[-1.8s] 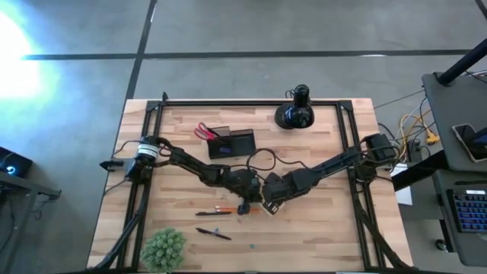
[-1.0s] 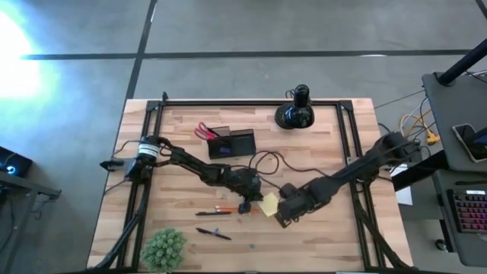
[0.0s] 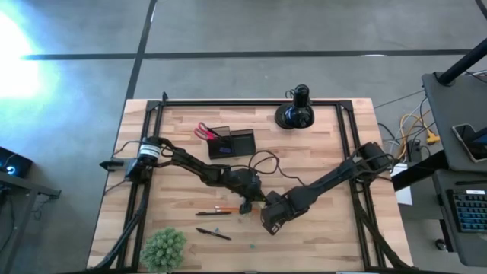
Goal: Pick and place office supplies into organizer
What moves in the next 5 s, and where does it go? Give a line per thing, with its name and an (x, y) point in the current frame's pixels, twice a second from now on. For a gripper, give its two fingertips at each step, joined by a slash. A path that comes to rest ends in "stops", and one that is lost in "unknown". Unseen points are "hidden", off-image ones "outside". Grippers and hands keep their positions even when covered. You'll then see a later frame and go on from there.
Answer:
yellow sticky note pad: (267, 204) hidden hidden hidden (267, 197) (271, 197) (272, 197) (275, 196) (276, 196) (276, 184) (270, 163)
robot's left gripper: (266, 198)/(266, 199) (267, 199)/(267, 201) (267, 200)/(267, 201) (268, 199)/(268, 201) (269, 198)/(268, 200) (269, 198)/(268, 199) (269, 198)/(269, 199) (269, 198)/(269, 200) (271, 198)/(270, 199) (269, 198)/(269, 200) (248, 192)/(248, 193)
robot's right gripper: (275, 213)/(275, 213) (271, 201)/(271, 201) (270, 202)/(270, 201) (265, 202)/(265, 201) (274, 195)/(275, 195) (282, 205)/(285, 202) (275, 210)/(279, 201) (269, 211)/(274, 202) (272, 208)/(276, 199) (282, 192)/(283, 191) (275, 168)/(275, 168)

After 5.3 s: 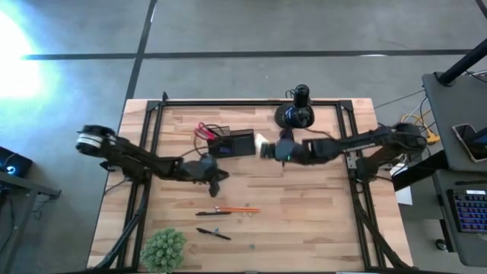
yellow sticky note pad: (262, 144) (245, 143) (243, 144) (242, 145) (243, 143) (252, 148) stops
black mesh desk organizer: (231, 143) (231, 143) (231, 143) (231, 143) (231, 143) (239, 144) stops
red-handled scissors: (209, 135) (209, 135) (209, 135) (209, 135) (209, 135) (218, 135) (218, 135) (219, 135) stops
robot's left gripper: (231, 174)/(232, 176) (216, 168)/(216, 169) (215, 168)/(215, 170) (215, 169)/(215, 170) (215, 169)/(215, 170) (215, 169)/(215, 170) (215, 169)/(215, 170) (215, 169)/(215, 170) (214, 168)/(214, 170) (213, 168)/(214, 169) (213, 172)/(213, 173)
robot's right gripper: (263, 150)/(263, 150) (247, 143)/(247, 143) (245, 142)/(245, 142) (242, 143)/(242, 143) (246, 142)/(249, 143) (249, 148)/(257, 148) (262, 147)/(268, 145) (251, 151)/(251, 151) (260, 144)/(260, 144) (254, 157)/(254, 157) (255, 198)/(254, 189)

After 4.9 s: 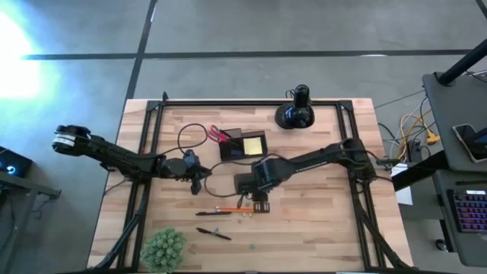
robot's right gripper: (256, 196)/(256, 189) (250, 202)/(257, 195) (248, 204)/(255, 200) (244, 206)/(251, 202) (243, 204)/(249, 200) (243, 204)/(249, 200) (244, 206)/(250, 201) (244, 209)/(249, 203) (246, 205)/(248, 203) (237, 192)/(239, 191) (229, 158)/(231, 157)

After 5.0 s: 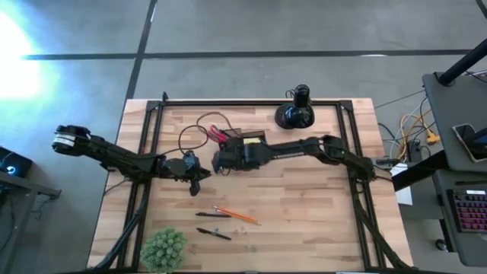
robot's left gripper: (213, 173)/(213, 175) (212, 175)/(213, 177) (212, 175)/(213, 177) (206, 181)/(206, 183) (200, 182)/(200, 183) (198, 181)/(199, 183) (199, 182)/(199, 183) (196, 179)/(196, 180) (203, 174)/(203, 175) (199, 162)/(199, 162) (175, 151)/(175, 152)
robot's right gripper: (229, 158)/(231, 157) (231, 157)/(235, 156) (230, 173)/(237, 167) (225, 199)/(225, 191) (220, 201)/(221, 193) (223, 198)/(223, 194) (217, 183)/(217, 183) (226, 182)/(226, 182) (228, 187)/(230, 177) (227, 191)/(229, 180) (221, 195)/(222, 185)

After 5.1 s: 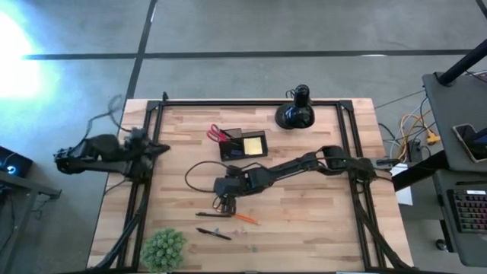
robot's right gripper: (220, 197)/(222, 187) (219, 197)/(222, 188) (220, 193)/(221, 188) (220, 191)/(221, 190) (229, 155)/(230, 154) (234, 153)/(236, 152) (228, 157)/(234, 152) (244, 217)/(245, 208) (256, 223)/(257, 221) (257, 233)/(257, 233) (261, 225)/(261, 225)

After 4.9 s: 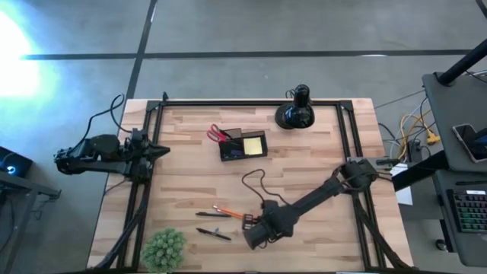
orange pencil: (235, 214) (235, 214) (235, 213) (235, 213) (235, 212) (236, 210) (240, 205) (242, 200) (245, 195) (247, 193) (249, 192)
robot's right gripper: (262, 226)/(262, 226) (261, 221)/(261, 221) (262, 221)/(262, 221) (257, 217)/(257, 217) (255, 219)/(255, 219) (257, 220)/(257, 220) (255, 221)/(255, 221) (261, 208)/(261, 208) (262, 199)/(262, 199) stops

